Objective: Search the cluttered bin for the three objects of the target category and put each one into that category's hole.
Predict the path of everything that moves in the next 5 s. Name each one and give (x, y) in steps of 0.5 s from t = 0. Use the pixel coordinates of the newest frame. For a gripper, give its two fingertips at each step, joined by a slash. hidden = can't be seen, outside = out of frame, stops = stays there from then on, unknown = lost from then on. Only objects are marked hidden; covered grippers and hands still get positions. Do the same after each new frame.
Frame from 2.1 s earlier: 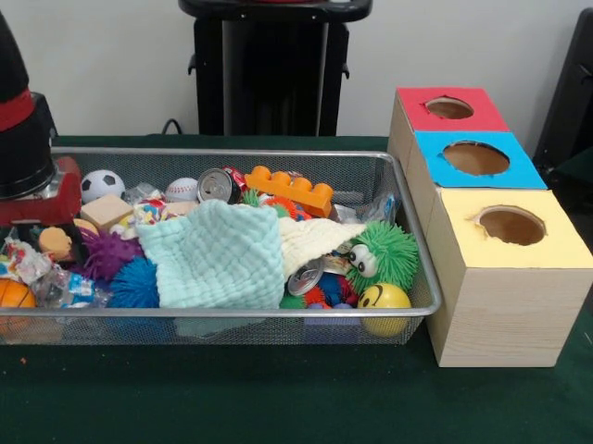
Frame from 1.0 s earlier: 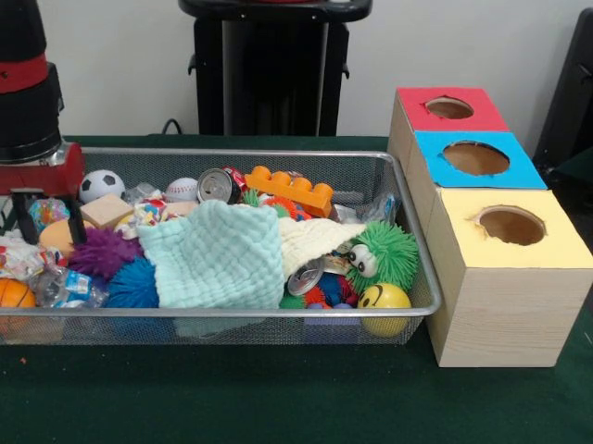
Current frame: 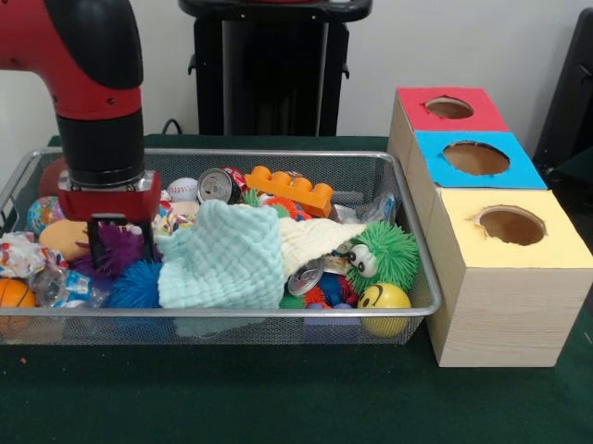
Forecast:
mint green cloth: (222, 261) (228, 261) (239, 262) (251, 263) (253, 263) (259, 265) (276, 265) (281, 264) (267, 262) stops
cream cloth: (298, 241) (299, 240) (304, 238) (309, 235) stops
purple spiky toy: (113, 252) (123, 257) (137, 262) (150, 267) (150, 268) (151, 273) (151, 283) (147, 287) (138, 285) stops
blue spiky ball: (144, 296) (149, 299) (161, 302) (172, 303) (174, 304) (185, 304) (212, 301) (218, 298) (191, 296) (183, 296) (183, 296)
crumpled multicolored dotted paper: (167, 221) (172, 223) hidden hidden hidden (165, 228) (167, 233) (172, 235) (168, 234) stops
black drink can: (296, 272) (297, 271) (301, 268) (307, 264) (307, 263) (310, 259) hidden hidden (310, 256) stops
gripper: (138, 272)/(102, 273) (153, 286)/(118, 284) (183, 294)/(150, 288) (199, 303)/(168, 294) (203, 304)/(172, 294) (218, 307)/(187, 295) (265, 306)/(236, 291) (255, 299)/(228, 283) (161, 269)/(139, 254) (104, 231)/(84, 216) (84, 223)/(65, 210)

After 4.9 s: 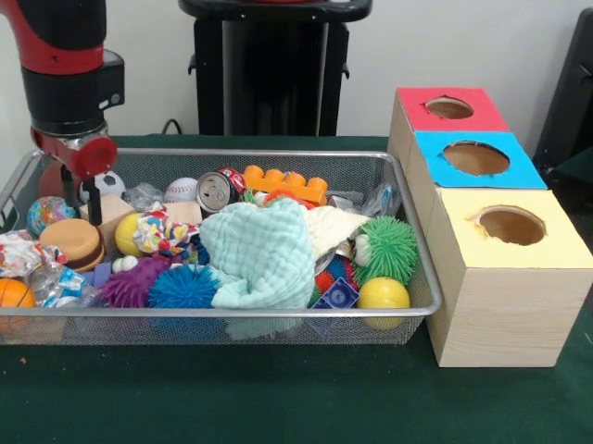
toy hamburger: (72, 245) (72, 246) (73, 247) (77, 249) (97, 264) (103, 264) (103, 264) (108, 261) (101, 258) (101, 258) (95, 262)
crumpled multicolored dotted paper: (167, 233) (167, 233) (167, 233) (167, 233) (167, 233) (167, 233) (167, 233) (175, 233) (180, 230) (179, 228) (176, 228)
crushed clear plastic bottle: (61, 287) (61, 287) (61, 287) (61, 287) (73, 287) stops
gripper: (88, 221)/(69, 207) (79, 234)/(60, 222) (80, 235)/(60, 225) (81, 236)/(60, 226) (104, 257)/(78, 247) (115, 256)/(87, 246) (117, 257)/(90, 245) (131, 254)/(105, 241) (147, 232)/(121, 220) (138, 223)/(113, 210) (133, 249)/(109, 235)

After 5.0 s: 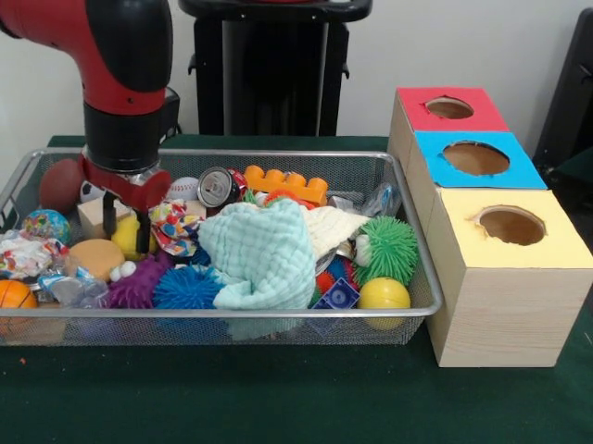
mint green cloth: (262, 261) (262, 261) (264, 261) (269, 262) (273, 263) (279, 264) (280, 265) (277, 264) (266, 262) (258, 262) (258, 262)
purple spiky toy: (140, 283) (138, 286) (147, 285) (157, 281) (162, 280) (172, 274) (173, 272) (165, 276) (136, 288) (129, 285) (131, 284)
blue spiky ball: (189, 298) (189, 298) (193, 302) (196, 304) (197, 305) (199, 306) (199, 306) (197, 305) (192, 300) (184, 300) (184, 300)
toy hamburger: (95, 262) (92, 262) (94, 262) (94, 262) (94, 263) (95, 264) (95, 264) (94, 263) (91, 262) (82, 263) (82, 263)
yellow tennis ball: (134, 239) (136, 243) (146, 248) (145, 246) (142, 243) (139, 243) (139, 243) (136, 242) (126, 238) (103, 238) (102, 238)
crumpled multicolored dotted paper: (176, 228) (180, 230) (183, 234) (180, 230) (177, 228) (179, 230) (179, 230) (173, 229) (156, 225) (146, 219) (148, 227)
wooden cube: (104, 220) (104, 220) (105, 220) (105, 220) (105, 220) (105, 220) (105, 220) (104, 220) (101, 217) (80, 213) (79, 214)
crushed clear plastic bottle: (72, 288) (66, 286) (66, 286) (66, 286) (66, 286) (66, 286) (66, 286) (66, 286) (66, 286) (57, 284) (57, 284)
gripper: (132, 249)/(108, 236) (142, 263)/(117, 248) (175, 283)/(150, 268) (192, 286)/(168, 270) (198, 286)/(177, 267) (215, 291)/(196, 270) (215, 293)/(201, 269) (213, 292)/(199, 268) (151, 281)/(140, 259) (126, 284)/(111, 267) (133, 280)/(113, 268)

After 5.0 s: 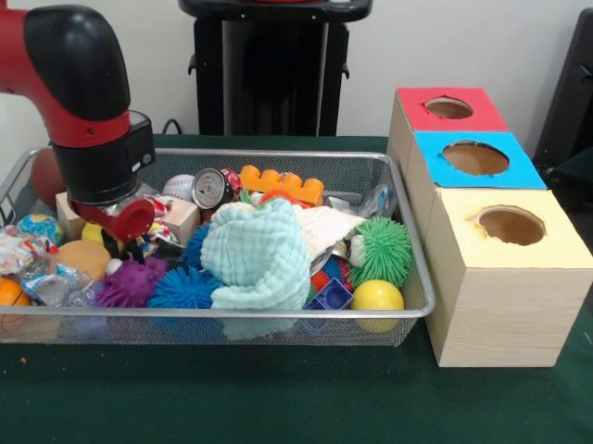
purple spiky toy: (131, 284) (132, 281) (145, 277) stops
yellow tennis ball: (102, 238) (102, 235) (124, 232) (129, 237) stops
crumpled multicolored dotted paper: (148, 227) (151, 224) (165, 222) stops
wooden cube: (79, 214) (79, 214) (95, 218) stops
gripper: (133, 280)/(113, 268) (136, 275)/(113, 265) (100, 231)/(75, 219) (55, 189)/(31, 176) (72, 190)/(47, 176) (108, 192)/(82, 178) (134, 185)/(107, 171) (163, 186)/(136, 172) (195, 189)/(167, 175) (231, 208)/(204, 194) (249, 247)/(223, 232)

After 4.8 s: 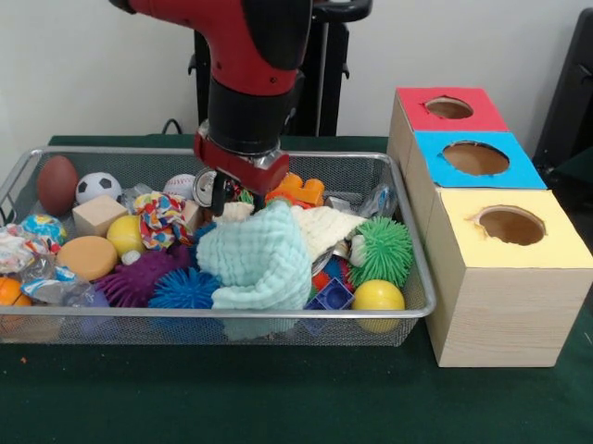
mint green cloth: (258, 264) (254, 267) (247, 273) (183, 267) (150, 263) (149, 264) (153, 265) (160, 267) stops
cream cloth: (300, 230) (302, 232) (300, 233) (253, 231) (221, 234) (213, 230) (213, 226) (220, 225) stops
purple spiky toy: (143, 278) (143, 278) (138, 279) (108, 290) (89, 296) hidden hidden hidden hidden hidden hidden
blue spiky ball: (184, 300) (184, 300) (181, 300) (155, 300) (140, 299) (138, 301) (143, 303) (154, 307) (159, 308) stops
toy hamburger: (87, 259) (87, 259) (87, 259) (79, 250) (65, 238) (58, 234) (55, 233) (62, 235) (67, 238) stops
crumpled multicolored dotted paper: (162, 220) (162, 220) (160, 218) (153, 212) (144, 206) (148, 199) (149, 197) stops
crushed clear plastic bottle: (58, 284) (58, 284) (58, 284) (52, 282) (44, 279) (43, 280) (46, 281) (50, 283) stops
black drink can: (307, 256) (307, 256) (300, 255) (286, 260) (277, 266) (275, 267) (275, 267) (278, 266) stops
gripper: (244, 234)/(217, 219) (250, 256)/(226, 240) (239, 273)/(216, 255) (161, 274)/(142, 256) (112, 270)/(92, 255) (110, 266)/(88, 254) (101, 254)/(79, 243) (78, 209)/(55, 198) (63, 173)/(39, 160) (94, 172)/(68, 159) (125, 168)/(98, 155)

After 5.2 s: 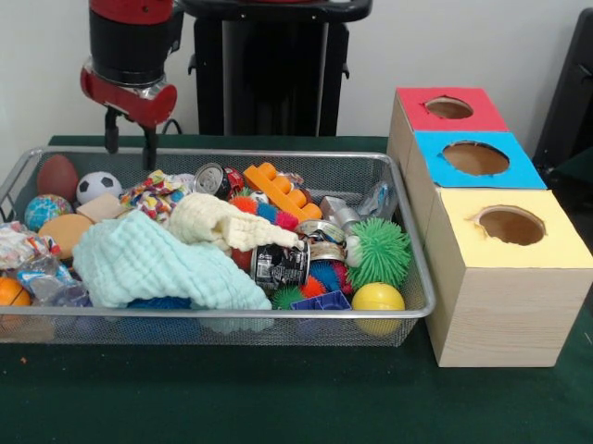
cream cloth: (223, 225) (223, 225) (223, 225) (223, 225) (222, 226) (213, 224) stops
toy hamburger: (67, 238) (67, 238) (67, 238) (67, 238) (67, 238) (54, 232) (50, 232) (47, 231) stops
yellow tennis ball: hidden hidden hidden hidden hidden (94, 250) (90, 251) (88, 252) (84, 253) (76, 253) (75, 253)
crumpled multicolored dotted paper: (154, 196) (154, 196) (154, 196) (153, 196) (149, 196) (104, 205) (96, 213) stops
wooden cube: (102, 215) (102, 215) (102, 215) (102, 215) (102, 215) (87, 214) (81, 217) (77, 219) stops
crushed clear plastic bottle: (52, 283) (52, 283) (52, 283) (52, 283) (52, 283) (41, 281) (39, 281) (39, 281) (37, 281) stops
gripper: (140, 167)/(113, 154) (191, 177)/(164, 165) (218, 197)/(192, 184) (226, 216)/(201, 203) (215, 220)/(192, 205) (146, 247)/(125, 232) (146, 252)/(124, 239) (146, 252)/(123, 241) stops

